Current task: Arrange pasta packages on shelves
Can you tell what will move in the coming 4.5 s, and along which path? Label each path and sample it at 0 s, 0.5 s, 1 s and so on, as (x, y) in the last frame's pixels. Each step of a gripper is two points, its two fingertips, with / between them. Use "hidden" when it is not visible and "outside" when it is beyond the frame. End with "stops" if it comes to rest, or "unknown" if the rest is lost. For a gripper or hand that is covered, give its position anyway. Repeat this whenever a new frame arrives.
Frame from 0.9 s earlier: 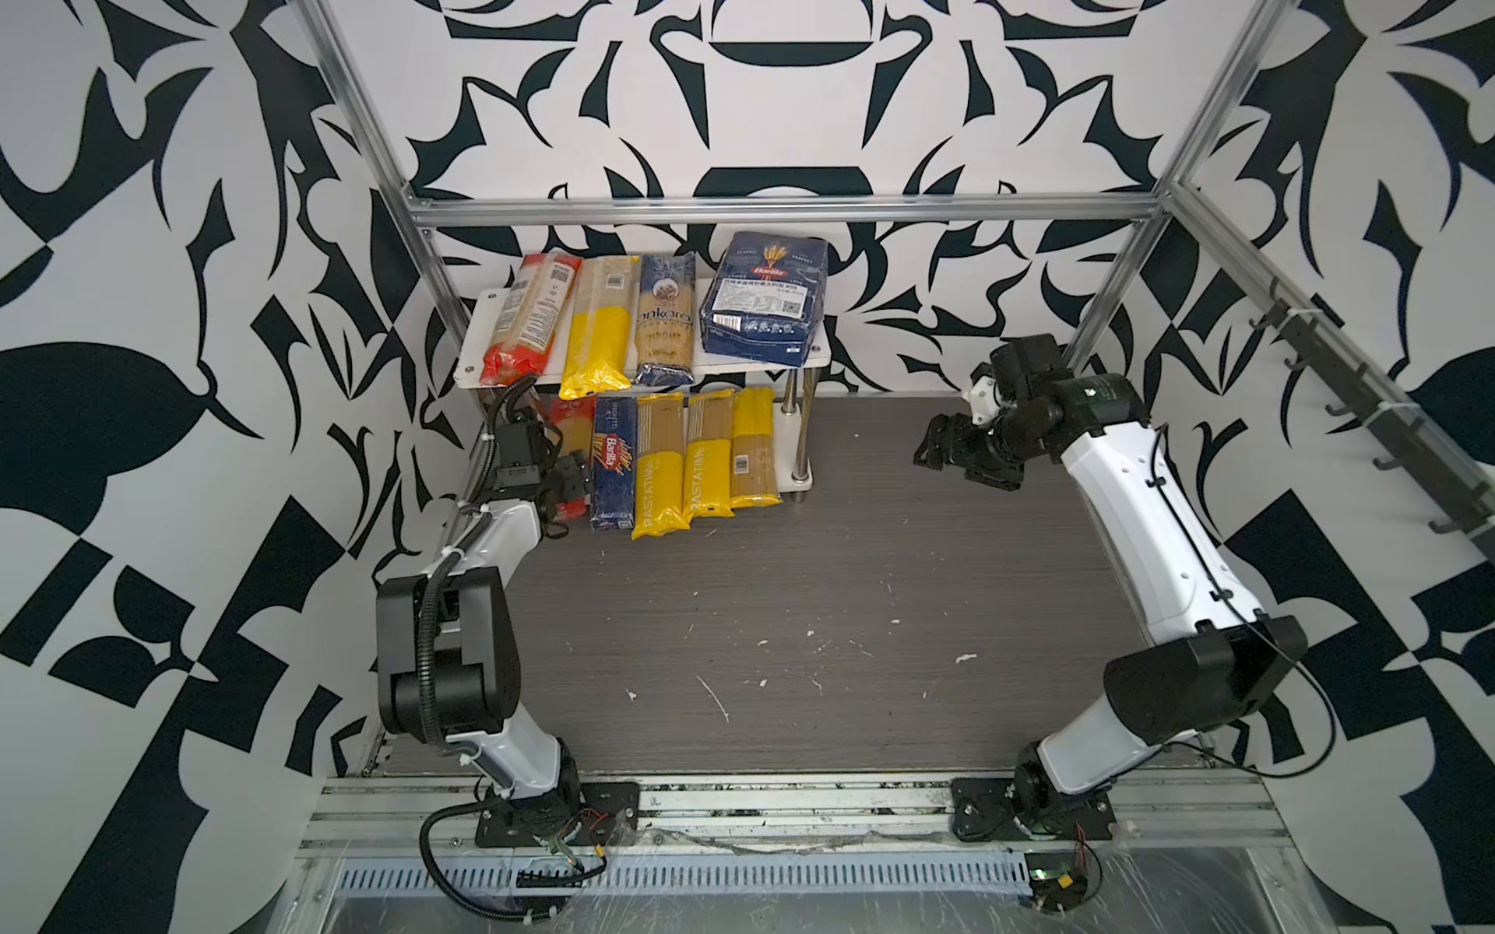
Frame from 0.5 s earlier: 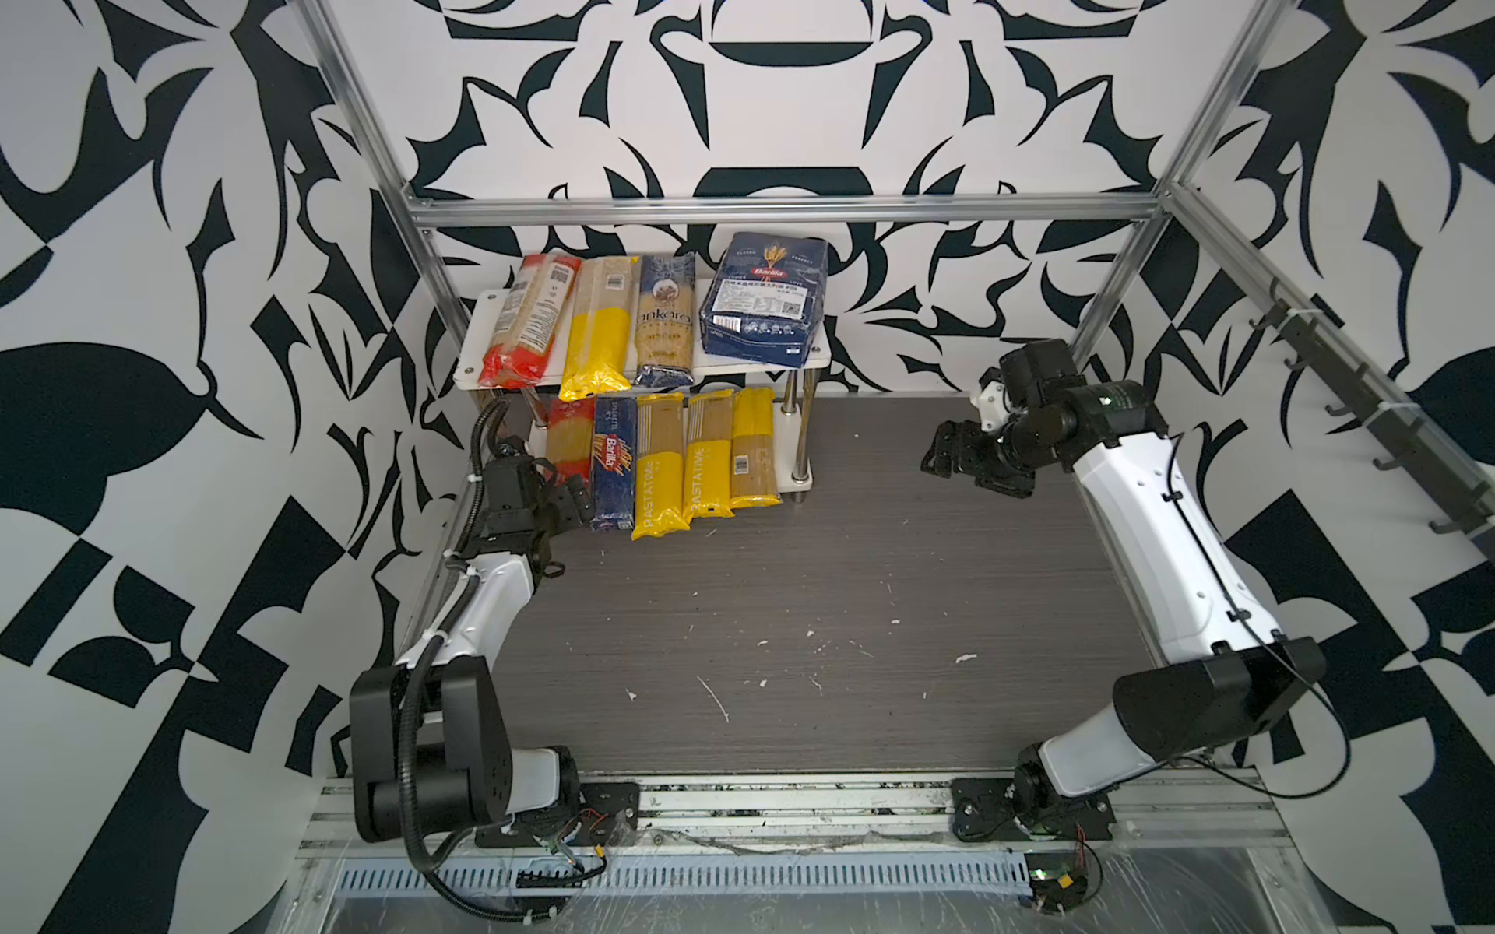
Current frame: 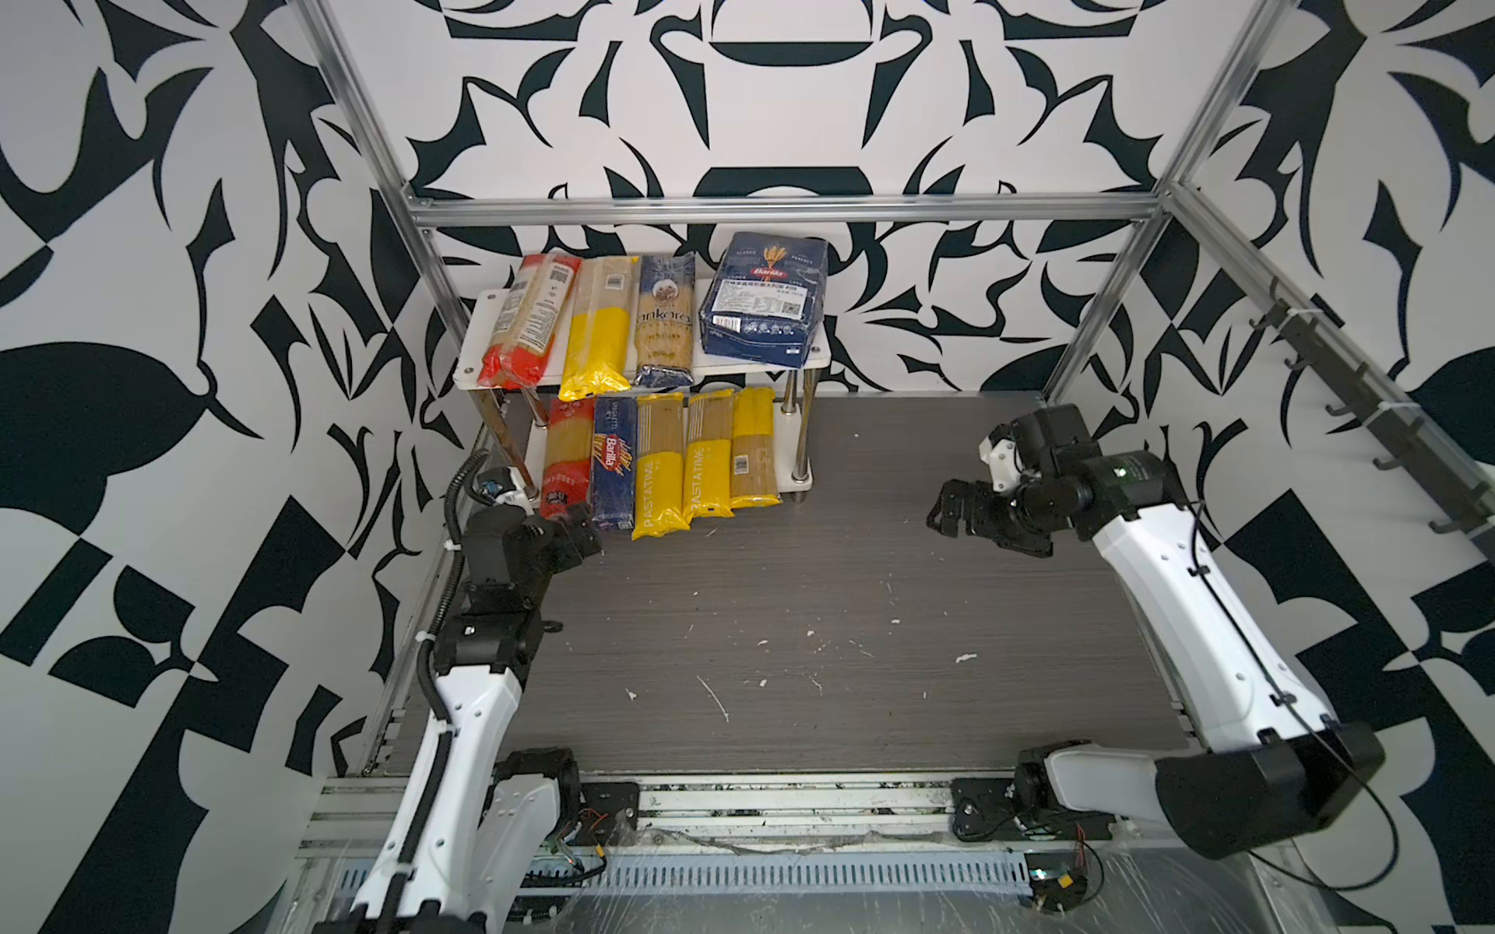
left gripper: (598, 544)/(586, 514) (620, 579)/(606, 540) (628, 593)/(614, 553) (619, 586)/(603, 548) (609, 576)/(593, 541) (605, 564)/(590, 530) stops
right gripper: (930, 523)/(941, 495) (955, 585)/(951, 552) (954, 608)/(948, 571) (938, 588)/(935, 555) (934, 578)/(934, 545) stops

